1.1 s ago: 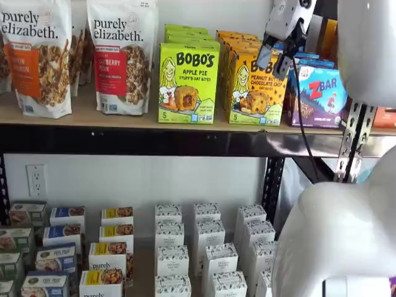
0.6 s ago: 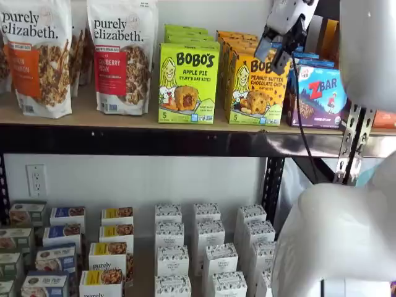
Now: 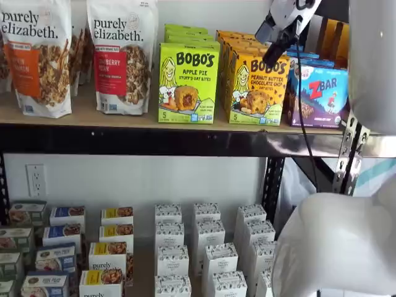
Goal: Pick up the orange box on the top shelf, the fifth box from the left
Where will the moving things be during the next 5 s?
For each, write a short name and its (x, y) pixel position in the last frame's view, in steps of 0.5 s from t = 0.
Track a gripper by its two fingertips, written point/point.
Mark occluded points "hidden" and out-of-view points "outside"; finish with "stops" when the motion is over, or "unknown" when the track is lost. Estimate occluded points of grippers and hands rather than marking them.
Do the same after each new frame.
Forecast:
robot gripper: (259, 41)/(267, 65) (261, 41)/(270, 68) (262, 41)/(272, 68) (263, 37)/(273, 64) (265, 32)/(274, 58) (267, 39)/(278, 63) (269, 44)/(281, 64) (270, 48)/(283, 66) (267, 50)/(280, 69) (268, 54)/(281, 73) (270, 58)/(283, 75)

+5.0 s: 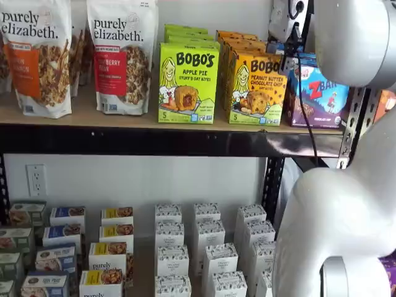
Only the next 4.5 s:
orange Bobo's peanut butter chocolate chip box: (257, 88) (257, 88) (257, 88) (257, 88) (257, 88) (257, 88) (257, 88) (258, 88) (258, 86) (266, 91)
robot gripper: (270, 58)/(283, 75) (270, 60)/(282, 78) (269, 63)/(281, 81) (269, 66)/(280, 83) (270, 68)/(279, 83) (270, 70)/(277, 83) (270, 72)/(275, 82) (270, 71)/(275, 82) (271, 67)/(276, 79) (280, 71)/(286, 83)

